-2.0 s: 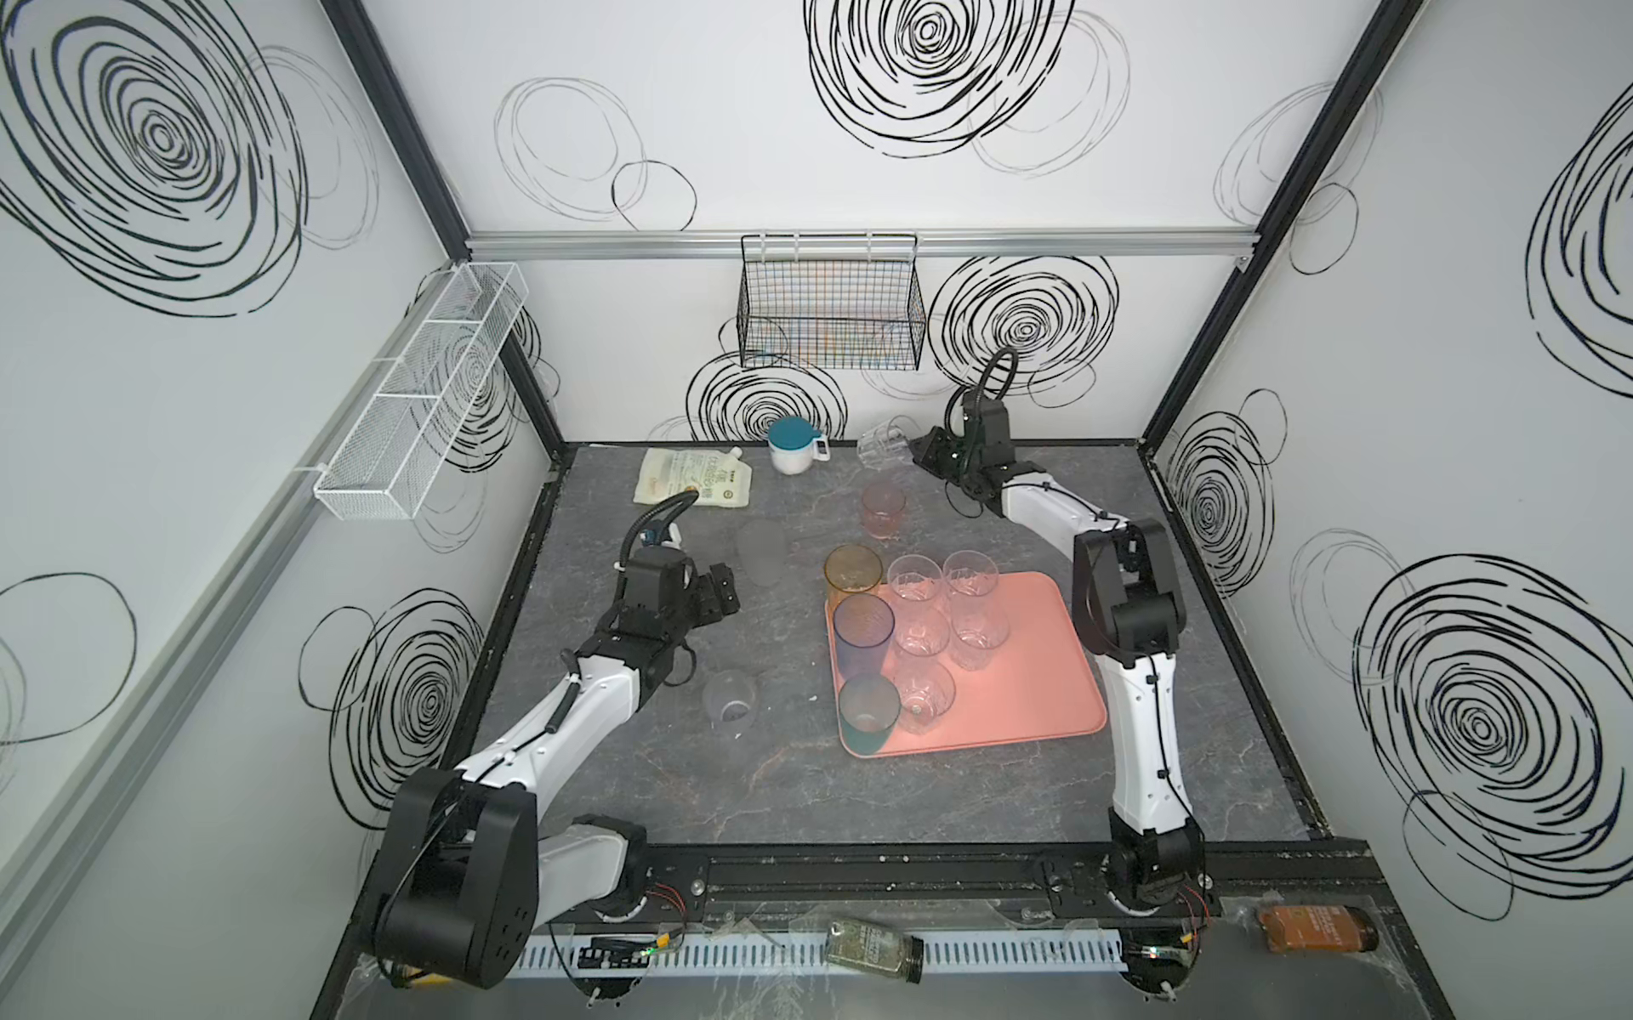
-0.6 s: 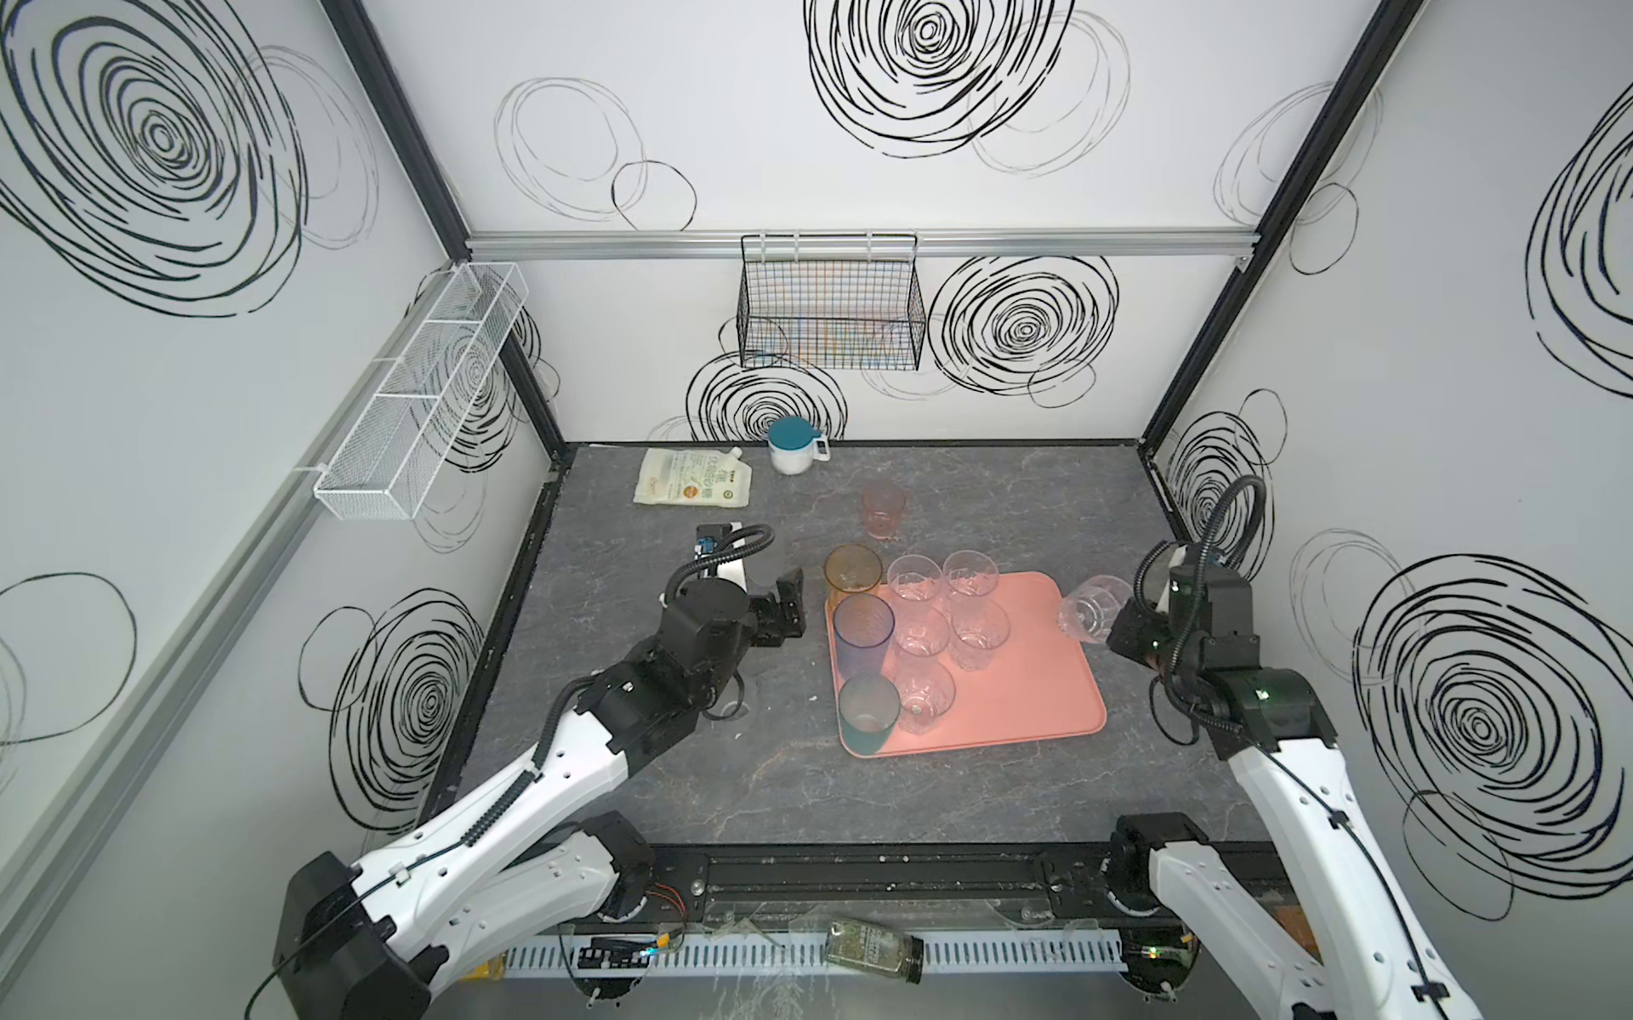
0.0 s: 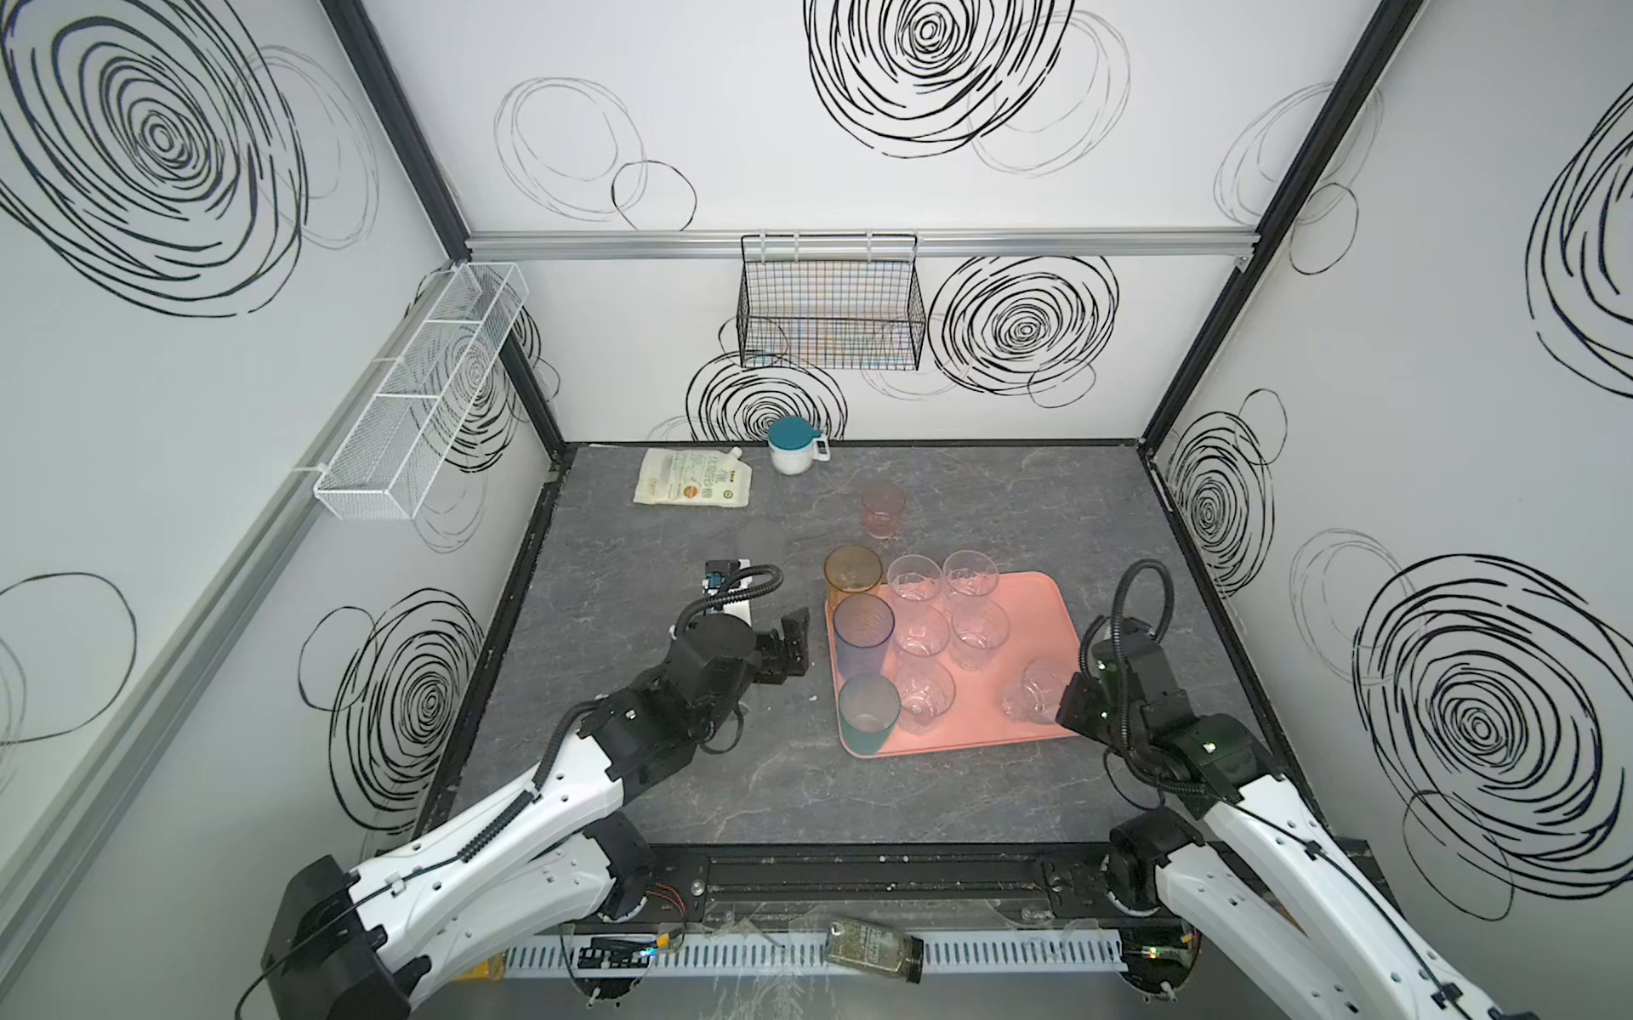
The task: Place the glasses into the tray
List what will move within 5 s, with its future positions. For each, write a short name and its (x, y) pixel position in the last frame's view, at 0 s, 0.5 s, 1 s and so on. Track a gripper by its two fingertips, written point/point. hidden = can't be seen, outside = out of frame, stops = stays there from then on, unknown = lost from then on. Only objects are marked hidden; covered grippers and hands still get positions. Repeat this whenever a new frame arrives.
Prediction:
clear faceted glass: (1036, 688) (1010, 685) (997, 686) stops
frosted glass: (773, 538) (773, 538) (773, 538) (773, 538) (773, 538) (773, 538) (779, 534) (866, 469) (967, 484) (985, 528) (980, 548)
left gripper: (806, 607)/(806, 653) (795, 598)/(794, 644) (780, 588)/(776, 634) (769, 570)/(765, 613) (753, 538)/(755, 576) (754, 518)/(759, 553) (774, 516)/(773, 547) (855, 460)/(851, 487) (959, 472)/(952, 500) (990, 510)/(980, 535) (998, 525)/(985, 553)
right gripper: (1061, 696)/(1056, 709) (1025, 689)/(1022, 703) (1007, 675)/(1005, 697) (987, 630)/(987, 661) (967, 574)/(971, 608) (962, 576)/(970, 609) (964, 574)/(972, 607) (1000, 545)/(1007, 578) (1026, 513)/(1033, 548) (1000, 510)/(1005, 543) (1008, 528)/(1008, 566)

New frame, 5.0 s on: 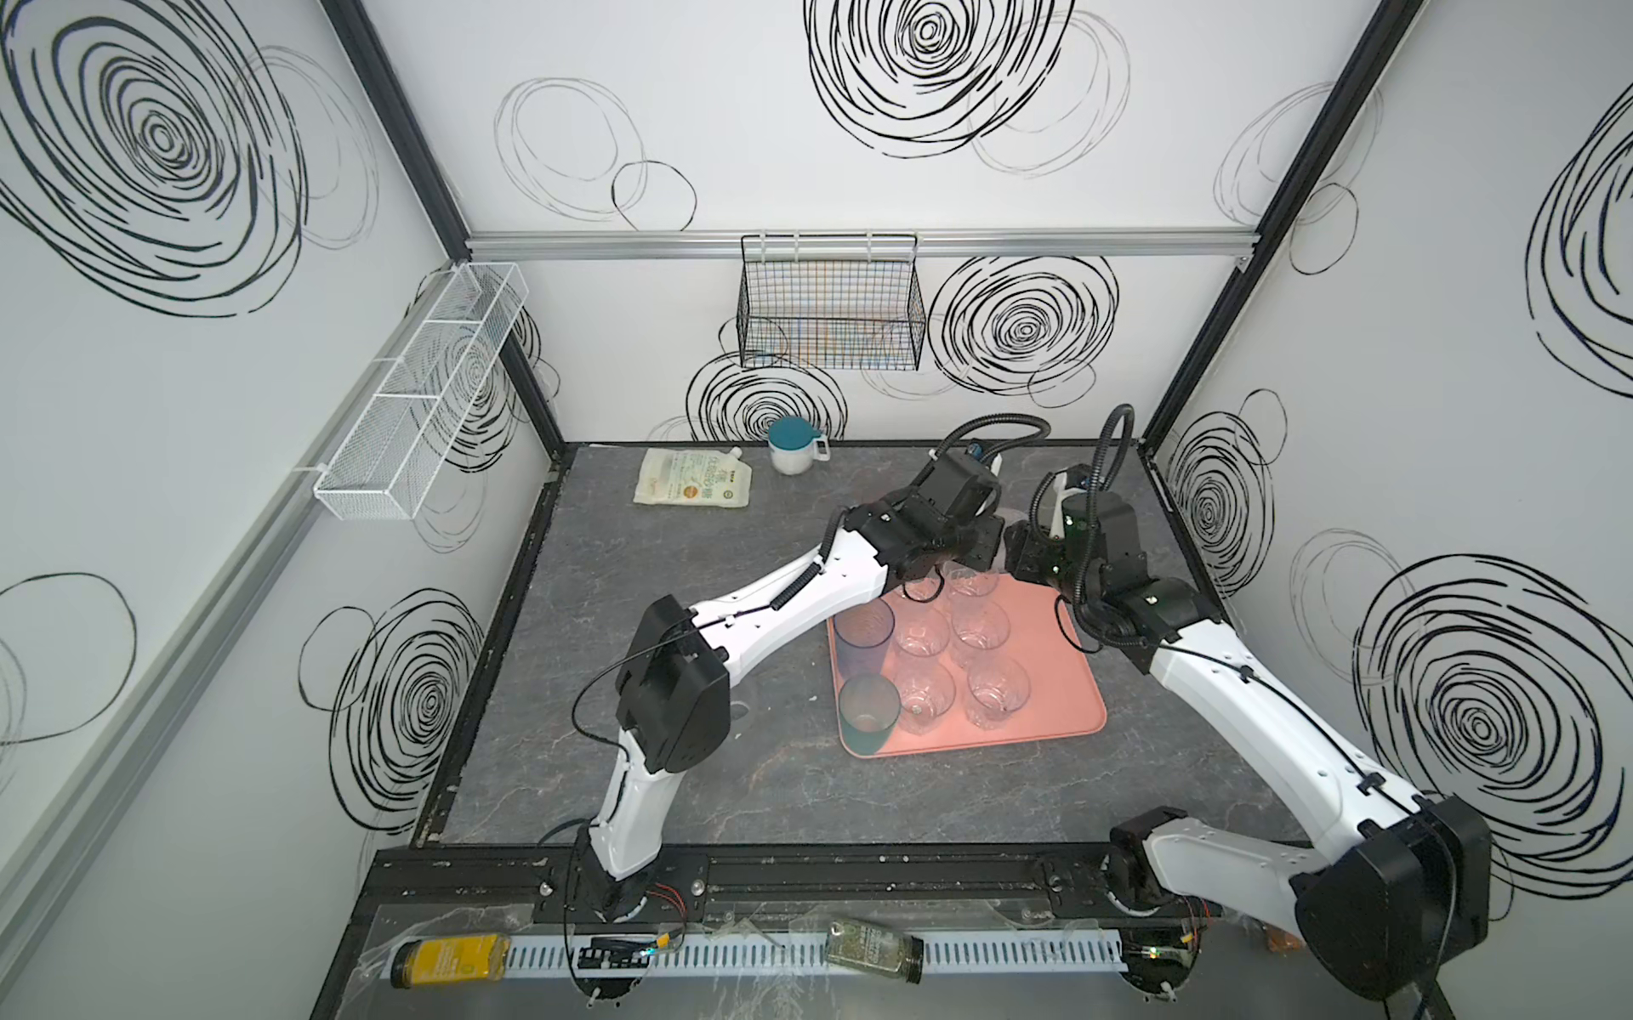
frosted glass: (980, 548) (1007, 545) (1057, 541) (1040, 569) stops
left gripper: (998, 525)/(985, 553) (979, 528)/(968, 559) (820, 530)/(818, 563) (776, 539)/(774, 574) (769, 547)/(769, 582) (767, 550)/(767, 585) (763, 551)/(764, 587) (757, 551)/(759, 589) (738, 549)/(745, 585) stops
right gripper: (1008, 528)/(1008, 566) (1033, 540)/(1030, 566) (1067, 536)/(1063, 556) (1042, 556)/(1041, 576) (1033, 567)/(1035, 588) (1032, 561)/(1034, 583) (1036, 548)/(1037, 572) (1049, 527)/(1045, 557) (1024, 497)/(1018, 529) (958, 467)/(953, 500) (900, 467)/(896, 497)

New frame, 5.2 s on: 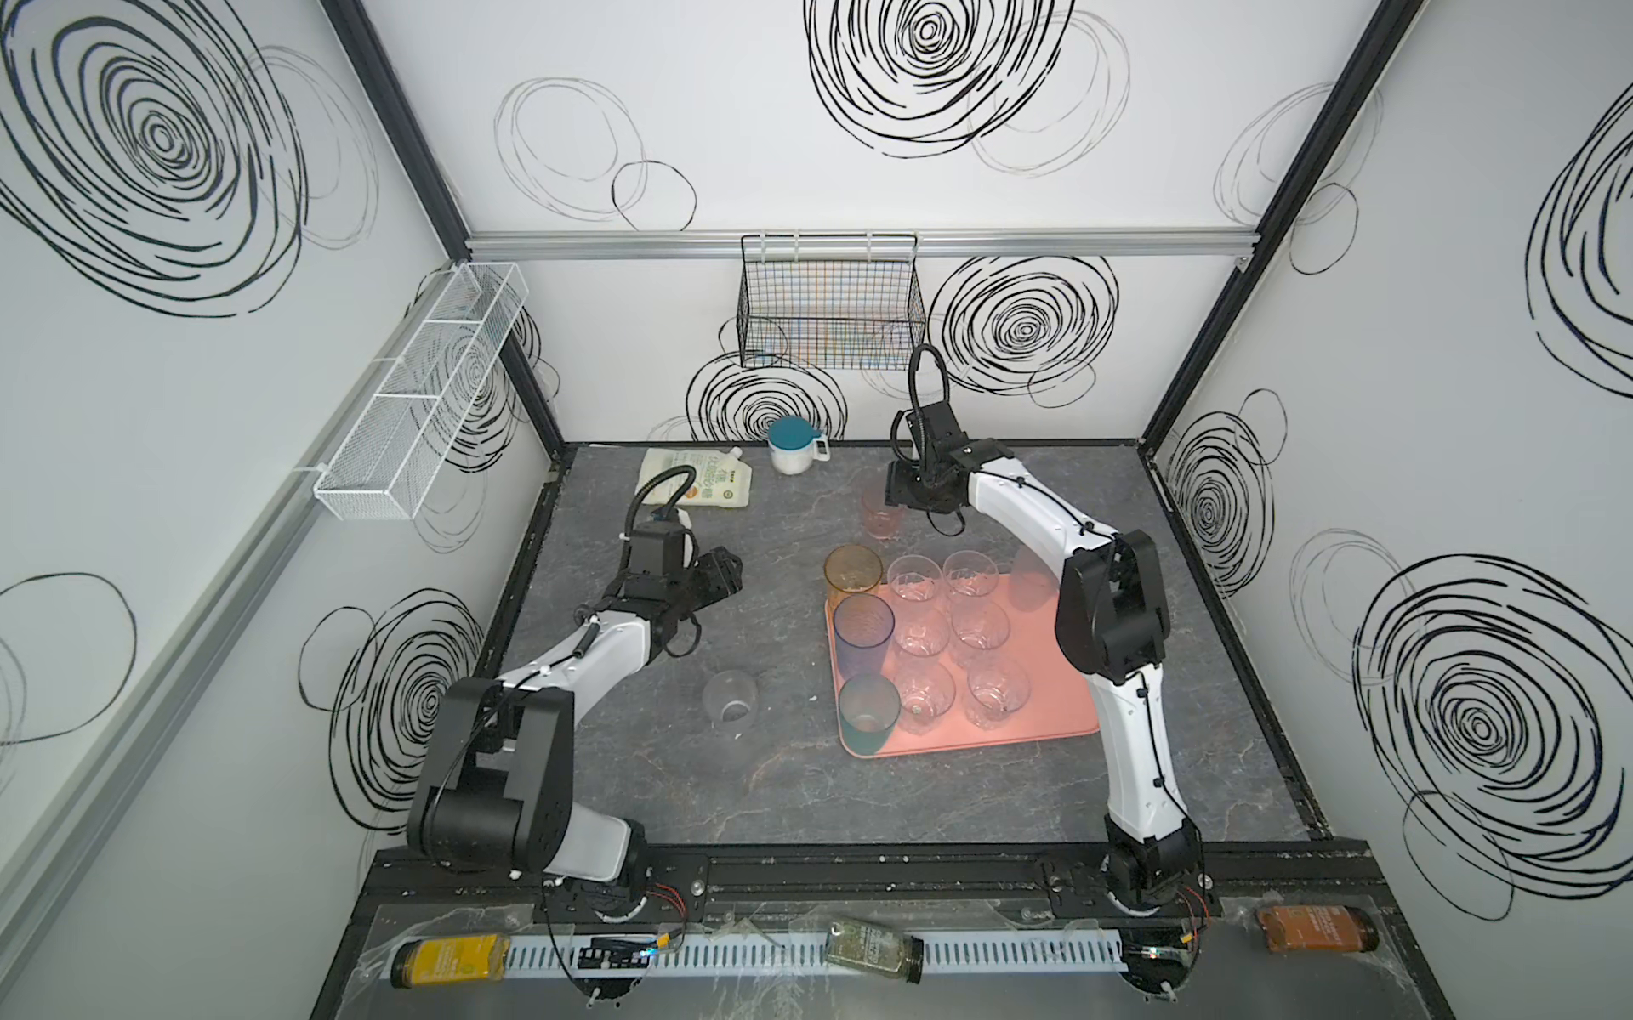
frosted glass: (732, 701) (732, 701) (732, 701) (732, 701) (732, 700) (732, 676) (830, 584) (1027, 562) (1049, 604) (1042, 623) (1051, 622)
left gripper: (732, 551)/(743, 584) (732, 556)/(743, 589) (702, 571)/(717, 607) (664, 577)/(682, 613) (608, 552)/(623, 578) (616, 551)/(632, 581) (680, 537)/(699, 577) (771, 543)/(778, 588) (769, 549)/(777, 591) stops
right gripper: (890, 474)/(888, 502) (896, 487)/(893, 513) (836, 528)/(846, 562) (778, 582)/(798, 620) (734, 668)/(754, 696) (736, 659)/(752, 684) (849, 573)/(854, 598) (1050, 561)/(1045, 583) (1067, 603)/(1063, 623) (1050, 613)/(1047, 633) (1049, 589)/(1046, 612)

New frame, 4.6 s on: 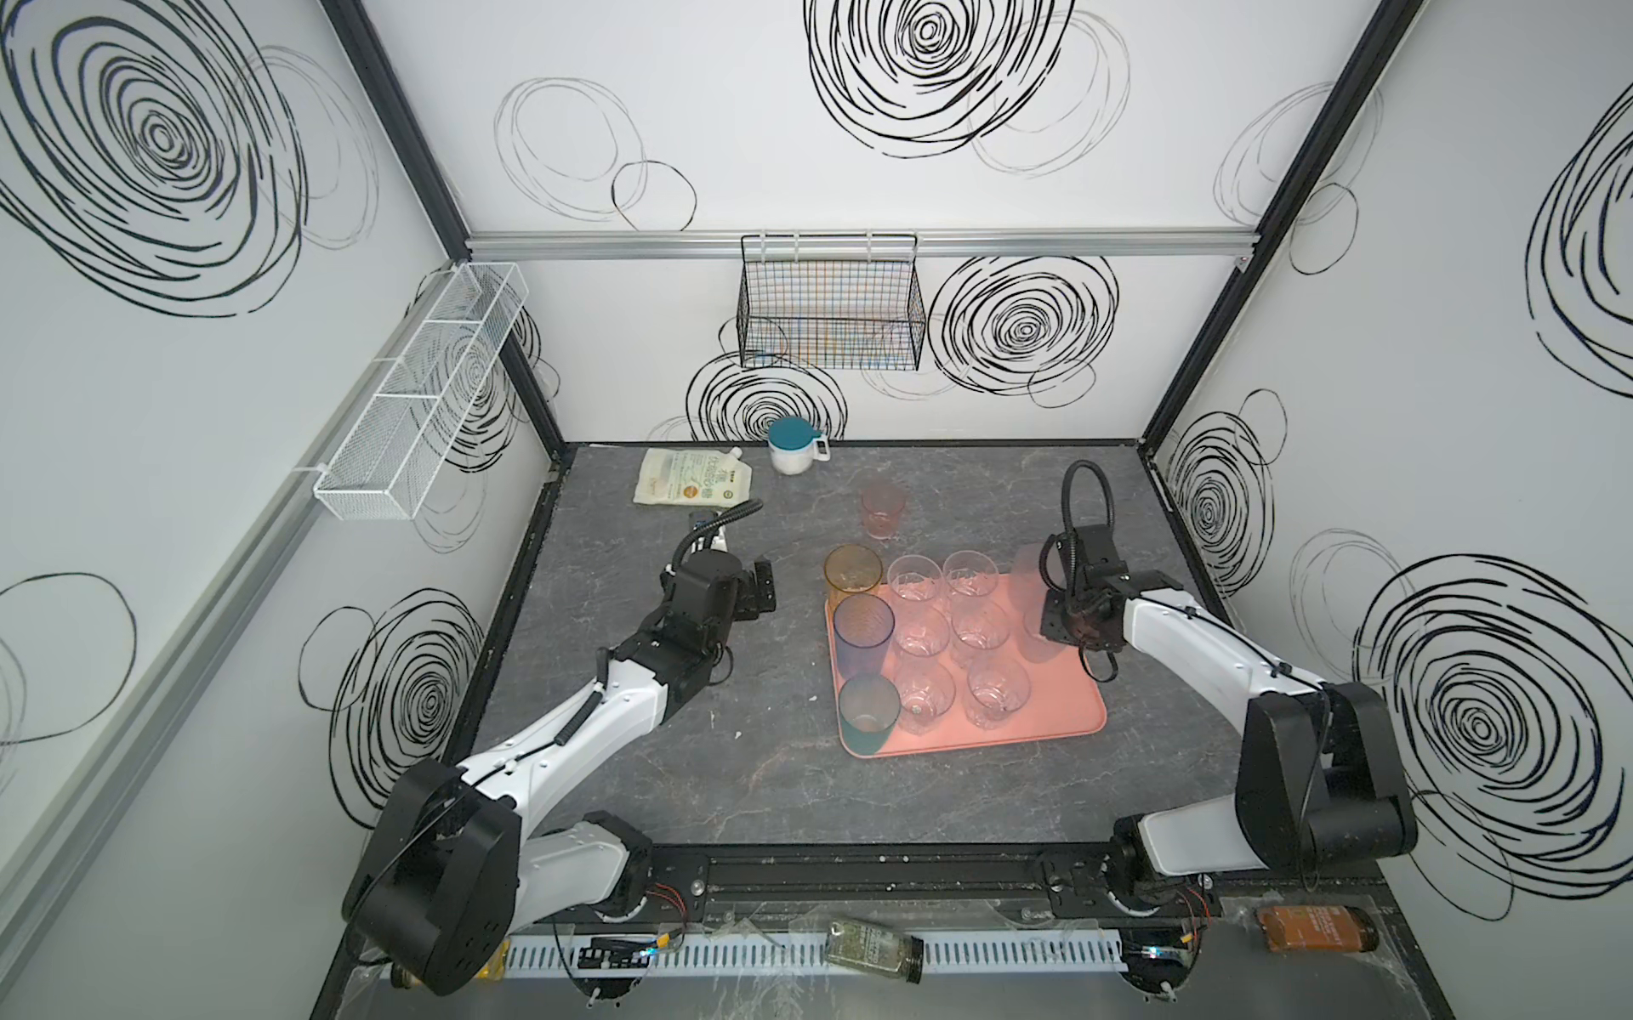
pink glass: (880, 507) (880, 507) (880, 507) (880, 507) (888, 500) (948, 533) (1037, 598) (1073, 670) stops
left gripper: (766, 558)/(773, 597) (776, 559)/(780, 598) (804, 560)/(806, 604) (802, 572)/(803, 614) (801, 584)/(801, 627) (801, 584)/(801, 629) (804, 581)/(804, 629) (801, 600)/(799, 646) (795, 601)/(796, 648) (779, 590)/(784, 639) (739, 583)/(706, 619)
right gripper: (1046, 615)/(1044, 635) (1036, 574)/(1033, 599) (963, 505)/(959, 537) (895, 491)/(894, 516) (890, 491)/(890, 511) (953, 531)/(951, 553) (1046, 603)/(1041, 626) (1069, 670)/(1064, 691) (1067, 678)/(1063, 699) (1073, 643)/(1084, 642) (1093, 599)/(1123, 559)

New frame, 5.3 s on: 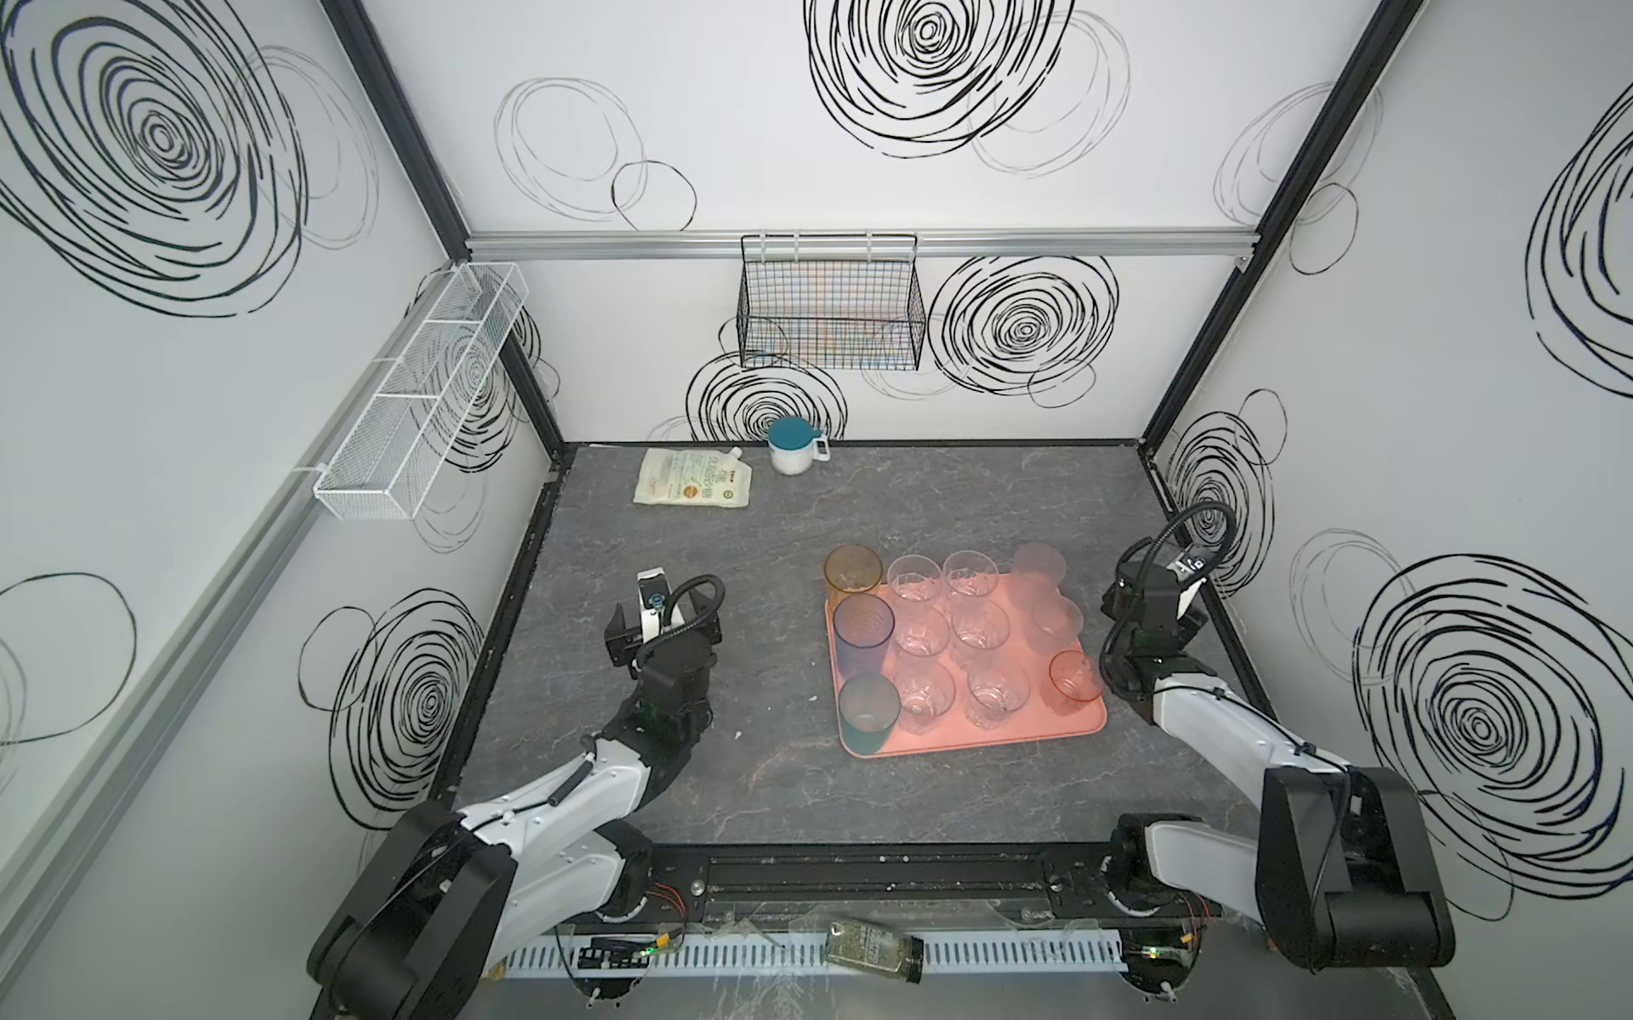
left gripper: (712, 594)/(617, 609) (689, 592)/(605, 604) (690, 587)/(618, 600) (675, 569)/(608, 584) (681, 571)/(612, 584) (681, 571)/(612, 584) (681, 571)/(611, 584) (683, 571)/(610, 585) (680, 570)/(608, 585) (683, 566)/(611, 580) (707, 558)/(625, 571)
right gripper: (1102, 602)/(1130, 556) (1100, 620)/(1120, 574) (1082, 614)/(1115, 575) (1074, 614)/(1101, 573) (1074, 622)/(1097, 579) (1072, 622)/(1095, 579) (1070, 617)/(1093, 573) (1089, 568)/(1118, 530) (1101, 557)/(1129, 523) (1083, 607)/(1101, 573) (1061, 620)/(1072, 592)

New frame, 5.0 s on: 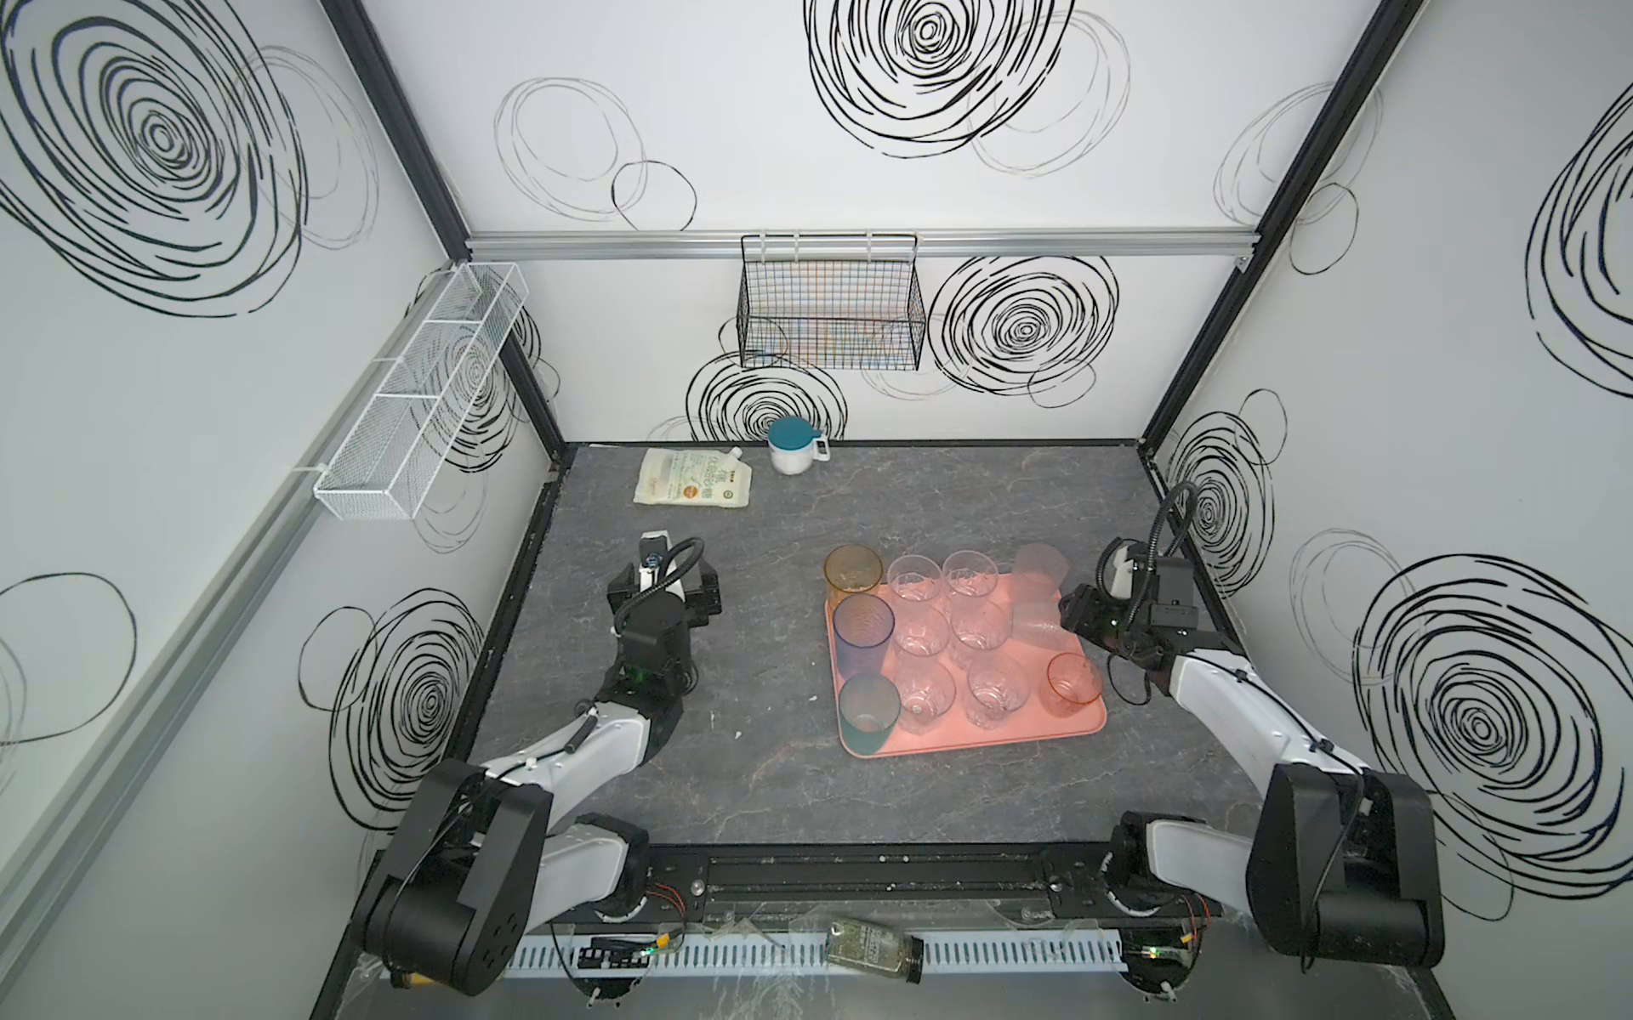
left gripper: (707, 558)/(625, 571) (710, 561)/(628, 572) (723, 561)/(641, 569) (750, 555)/(668, 558) (756, 553)/(675, 556) (758, 553)/(676, 556) (744, 562)/(661, 566) (695, 589)/(609, 600) (664, 583)/(588, 598) (658, 569)/(587, 587) (680, 561)/(611, 572)
right gripper: (1061, 620)/(1072, 592) (1053, 624)/(1056, 599) (1046, 622)/(1051, 597) (1040, 620)/(1043, 597) (1032, 626)/(1032, 599) (1023, 635)/(1021, 602) (1051, 598)/(1055, 561) (1093, 620)/(1119, 572) (1095, 620)/(1124, 575) (1102, 618)/(1133, 575) (1086, 612)/(1116, 571)

